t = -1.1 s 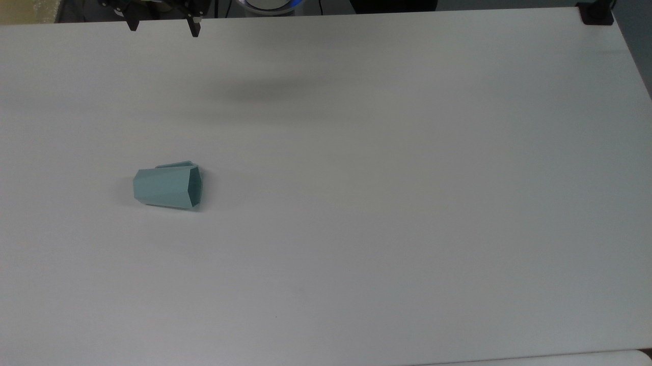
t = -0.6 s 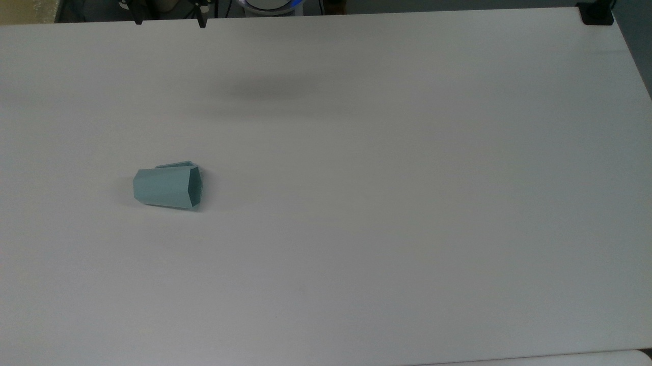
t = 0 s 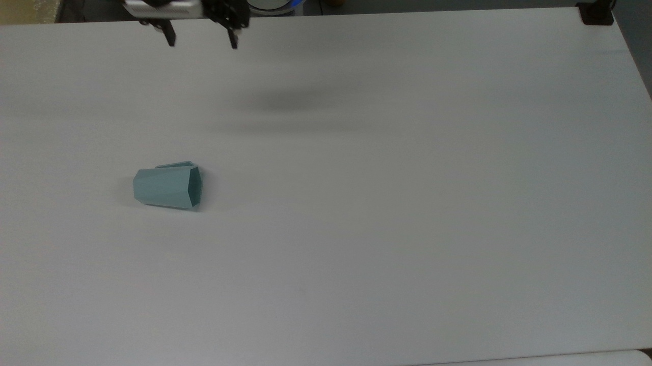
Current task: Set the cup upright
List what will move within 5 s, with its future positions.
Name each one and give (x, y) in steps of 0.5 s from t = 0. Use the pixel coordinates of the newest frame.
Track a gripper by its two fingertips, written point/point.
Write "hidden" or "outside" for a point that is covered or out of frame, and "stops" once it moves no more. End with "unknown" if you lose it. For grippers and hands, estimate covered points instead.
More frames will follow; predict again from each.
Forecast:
teal hexagonal cup: (169, 186) (169, 186) (169, 186) (169, 186) (169, 186) (169, 186) (168, 187) (168, 187) (170, 180) (183, 143) (246, 111)
black robot gripper: (172, 45)/(234, 48) (206, 101)/(264, 119) (205, 147)/(250, 169) (184, 161)/(225, 179) (166, 170)/(204, 185) (159, 176)/(190, 188) (154, 177)/(177, 187) (157, 180)/(165, 184) (154, 172)/(162, 176) (156, 133)/(165, 138) (223, 103)/(229, 103)

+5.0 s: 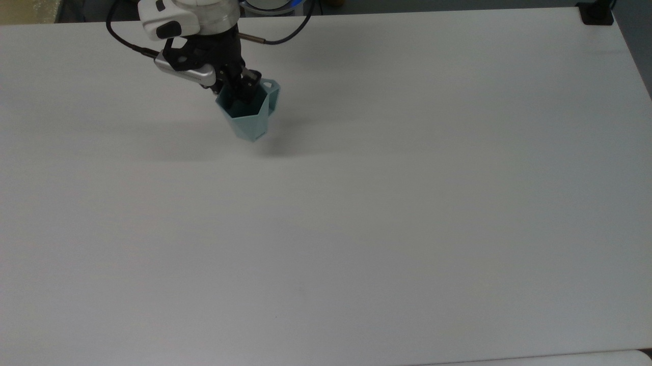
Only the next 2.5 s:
teal hexagonal cup: (248, 110) (265, 131) (265, 139) stops
black robot gripper: (225, 103)/(231, 102) (242, 124)/(249, 123) (242, 132)/(249, 131) (241, 138)/(250, 138) (223, 118)/(258, 128) (198, 80)/(251, 91)

